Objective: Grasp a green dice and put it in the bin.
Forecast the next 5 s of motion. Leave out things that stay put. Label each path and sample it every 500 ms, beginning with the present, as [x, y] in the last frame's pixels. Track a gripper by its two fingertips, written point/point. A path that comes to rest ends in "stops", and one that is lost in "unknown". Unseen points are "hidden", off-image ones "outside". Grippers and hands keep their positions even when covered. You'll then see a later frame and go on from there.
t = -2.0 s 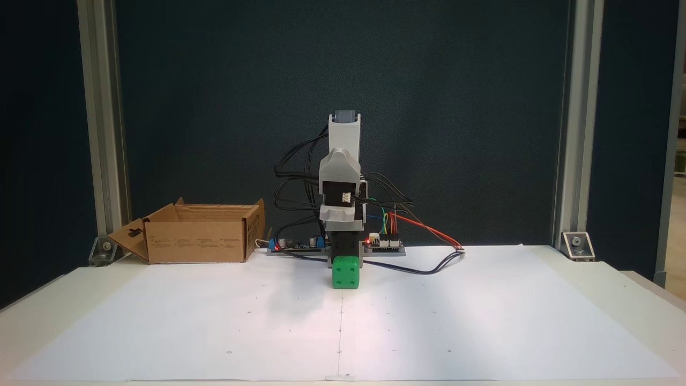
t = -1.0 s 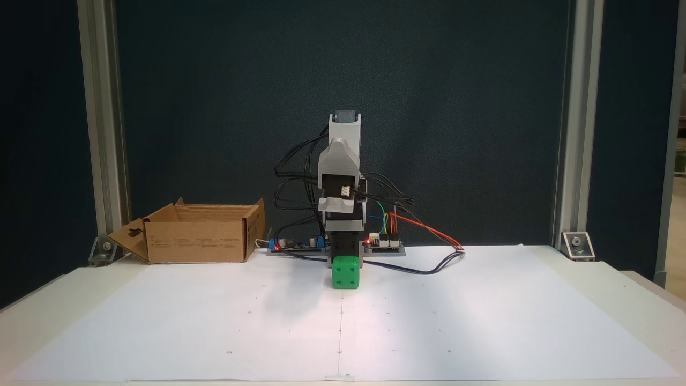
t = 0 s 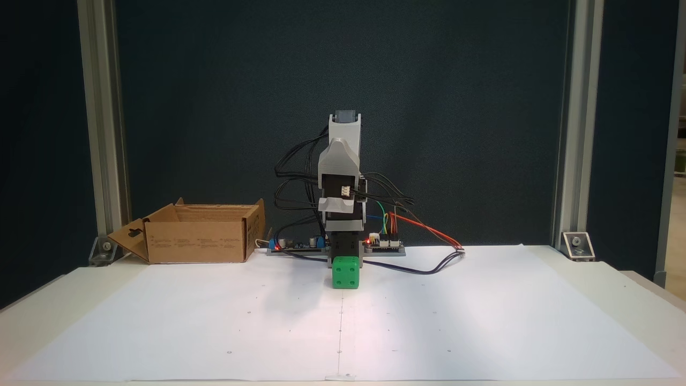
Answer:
robot gripper: [338, 140]/[337, 204] [338, 138]/[337, 200] [332, 170]/[333, 233] [330, 183]/[337, 227] [340, 200]/[343, 195] [337, 208]/[342, 208] [338, 231]/[342, 227] [338, 248]/[343, 241] [338, 257]/[342, 249] [338, 266]/[342, 256] [340, 278]/[343, 266]

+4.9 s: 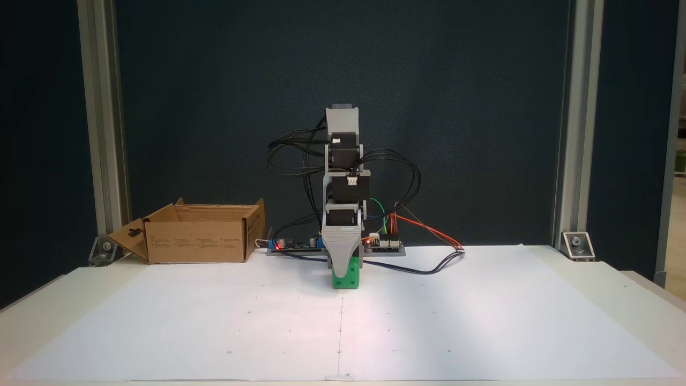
green dice: [345, 272] [345, 272] [346, 272] [348, 216] [304, 169] [247, 168] [220, 197] hidden hidden hidden hidden
robot gripper: [340, 277]/[343, 265] [340, 285]/[343, 271] [341, 286]/[344, 272] [343, 230]/[346, 219] [289, 180]/[311, 176] [227, 175]/[262, 177] [203, 203]/[236, 204] [171, 199]/[211, 209] [163, 118]/[200, 161] [320, 142]/[323, 192] [343, 120]/[342, 182]

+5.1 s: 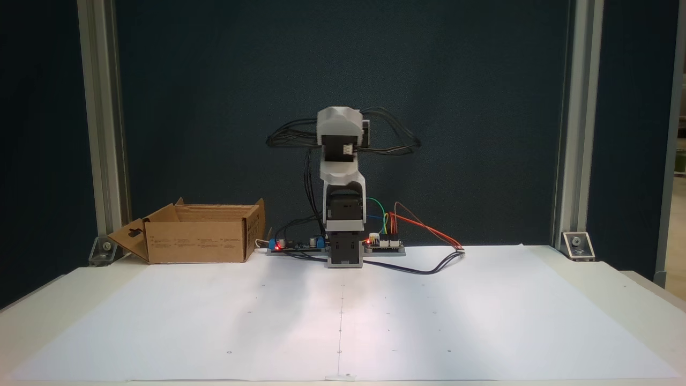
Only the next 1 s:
robot gripper: [339, 112]/[339, 177] [334, 115]/[334, 182] [334, 139]/[333, 203]

